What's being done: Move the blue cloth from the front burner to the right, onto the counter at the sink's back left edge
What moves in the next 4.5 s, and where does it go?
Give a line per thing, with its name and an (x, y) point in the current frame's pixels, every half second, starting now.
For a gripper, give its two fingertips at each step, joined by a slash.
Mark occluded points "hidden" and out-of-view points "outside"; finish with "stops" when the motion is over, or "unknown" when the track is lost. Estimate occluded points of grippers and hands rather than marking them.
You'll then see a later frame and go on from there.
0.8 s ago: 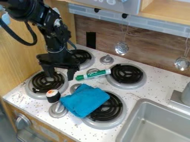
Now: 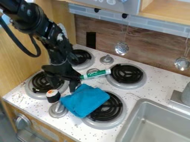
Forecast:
blue cloth: (85, 100) (85, 100) (85, 99) (84, 100) (85, 97) (100, 94) (121, 92) (129, 92) (133, 93) (135, 94)
black robot gripper: (55, 88)/(72, 92) (62, 92)/(78, 97) (70, 97)/(84, 102) (75, 101)/(83, 104) (78, 97)/(82, 99) (93, 93)/(97, 95) (115, 91)/(119, 92) (122, 89)/(129, 91) (122, 85)/(134, 88) (122, 83)/(137, 86)

